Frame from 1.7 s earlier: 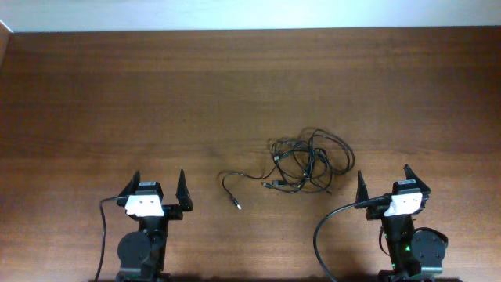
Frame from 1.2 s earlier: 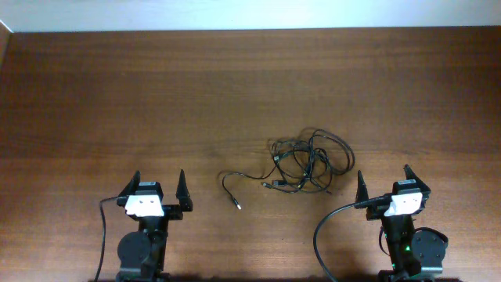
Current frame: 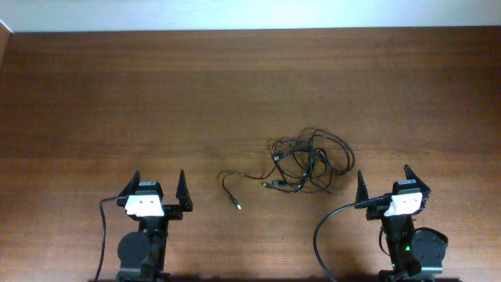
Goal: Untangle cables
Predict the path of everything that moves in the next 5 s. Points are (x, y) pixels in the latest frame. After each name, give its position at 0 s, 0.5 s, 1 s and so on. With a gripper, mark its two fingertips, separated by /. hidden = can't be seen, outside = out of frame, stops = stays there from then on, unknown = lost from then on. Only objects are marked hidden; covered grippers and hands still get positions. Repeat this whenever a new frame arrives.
robot's left gripper: (139, 172)/(181, 171) (139, 172)/(181, 171) (139, 172)/(181, 171) (139, 172)/(181, 171) (139, 172)/(181, 171) (141, 166)/(185, 170) (144, 161)/(190, 168) (216, 164)/(216, 164) (244, 165)/(257, 169) (231, 153)/(252, 159) (246, 152)/(246, 152)

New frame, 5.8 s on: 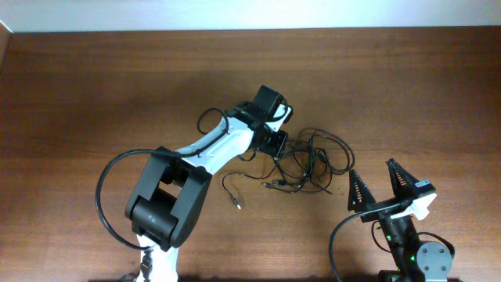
tangled black cables: (305, 163) (301, 161) (257, 149) (250, 154) (247, 154) (245, 153) (242, 148) (238, 150) (235, 165) stops
robot's left gripper: (272, 142)/(281, 146) (263, 140)/(263, 140) (221, 133)/(221, 133) (234, 130)/(251, 131) (253, 141)/(253, 141) (250, 142)/(250, 142) (235, 139)/(235, 139) (227, 136)/(227, 136) (223, 155)/(233, 154) (223, 127)/(240, 128) (244, 135)/(257, 140)
robot's right gripper: (355, 171)/(390, 161) (359, 169)/(390, 164) (335, 142)/(354, 150) (278, 134)/(293, 136) (269, 134)/(283, 135) (272, 135)/(286, 136) (295, 160)/(295, 160) (283, 137)/(285, 137) (272, 143)/(281, 144) (262, 186)/(273, 191) (258, 187)/(268, 196)

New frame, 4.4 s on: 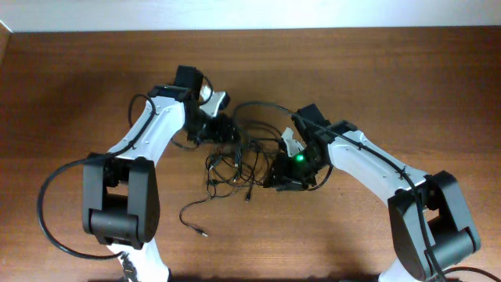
tangled black cables: (234, 166) (234, 166) (229, 170) (228, 171) (228, 172) (225, 172) (222, 171) (220, 171) (220, 171) (223, 171) (232, 168)
robot's left gripper: (220, 141)/(240, 141) (245, 132)/(259, 137) (243, 143)/(247, 144) (224, 142)/(233, 140) (235, 141)/(235, 141) (210, 82)/(210, 82) (175, 88)/(175, 88) (175, 91)/(175, 91) (175, 92)/(175, 92) (174, 92)/(174, 92) (152, 88)/(152, 88)
robot's right gripper: (265, 186)/(276, 189) (257, 186)/(268, 195) (259, 173)/(270, 181) (257, 137)/(266, 137) (258, 151)/(267, 151) (257, 150)/(258, 150) (262, 154)/(269, 159) (235, 145)/(243, 157) (229, 142)/(234, 151) (228, 151)/(231, 155) (256, 124)/(256, 124)

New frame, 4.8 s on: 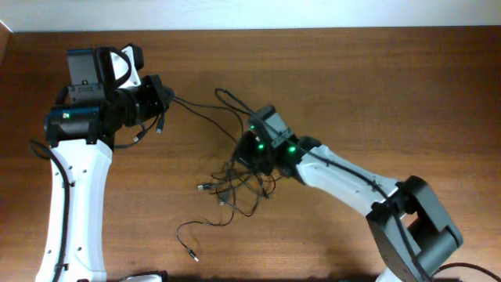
tangled black cables: (228, 172) (238, 161) (240, 158) (234, 167) (233, 168) (233, 167) (233, 167) (233, 167) (233, 167) (232, 166) (233, 162)
robot's left gripper: (170, 92)/(170, 92) (143, 92)/(144, 92) (138, 129)/(163, 112) (135, 134)/(161, 119) (190, 162)/(197, 161) (214, 167)/(217, 166) (210, 171)/(215, 169) (207, 171)/(210, 170) (206, 169)/(210, 168) (208, 177)/(208, 177) (216, 159)/(216, 159)
robot's right gripper: (236, 155)/(236, 155) (238, 137)/(239, 137) (237, 164)/(251, 159) (229, 166)/(257, 158) (220, 165)/(232, 166) (254, 164)/(264, 165) (254, 164)/(265, 165) (255, 164)/(267, 165) (246, 172)/(260, 171) (246, 172)/(262, 169) (237, 180)/(248, 174)

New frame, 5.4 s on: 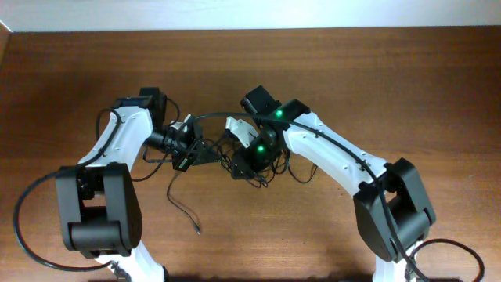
tangled black cables: (236, 163) (243, 163) (249, 163) (250, 165) (250, 165) (250, 165) (250, 165) (250, 165) (248, 163) (243, 160) (243, 160)
robot's left gripper: (220, 158)/(220, 158) (219, 157)/(219, 157) (187, 154)/(187, 154) (222, 168)/(229, 165) (219, 164)/(225, 163) (223, 177)/(223, 177) (225, 169)/(236, 169) (226, 169)/(226, 169) (225, 160)/(225, 160) stops
robot's right gripper: (233, 177)/(243, 169) (235, 172)/(235, 172) (245, 177)/(248, 176) (242, 162)/(257, 162) (245, 149)/(259, 150) (246, 149)/(260, 150) (246, 150)/(260, 151) (247, 149)/(261, 150) (250, 157)/(264, 158) (233, 156)/(243, 160) (245, 151)/(256, 157)

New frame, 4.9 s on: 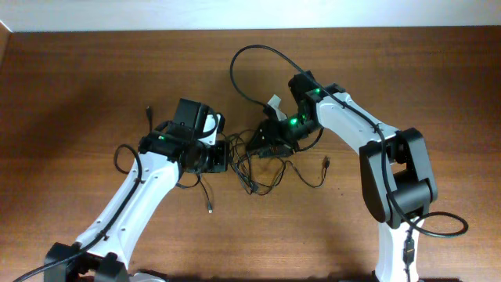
tangled black cables: (243, 160) (243, 160) (244, 161) (244, 161) (244, 160) (242, 157) (227, 151) (219, 146) (209, 164) (199, 151) (194, 147)
robot's left gripper: (224, 160)/(224, 160) (223, 161)/(223, 161) (221, 150)/(221, 150) (168, 141)/(173, 131) (215, 157)/(226, 153) (210, 136)/(210, 136) (137, 87)/(137, 87) (96, 72)/(96, 72) (107, 97)/(107, 97) (129, 66)/(129, 66) (136, 42)/(136, 42)
robot's right gripper: (247, 149)/(258, 155) (231, 154)/(243, 159) (229, 161)/(246, 162) (238, 159)/(255, 159) (238, 159)/(255, 159) (232, 159)/(249, 160) (229, 157)/(245, 157) (230, 157)/(252, 158) (252, 136)/(274, 138) (236, 153)/(256, 149) (222, 148)/(239, 145)

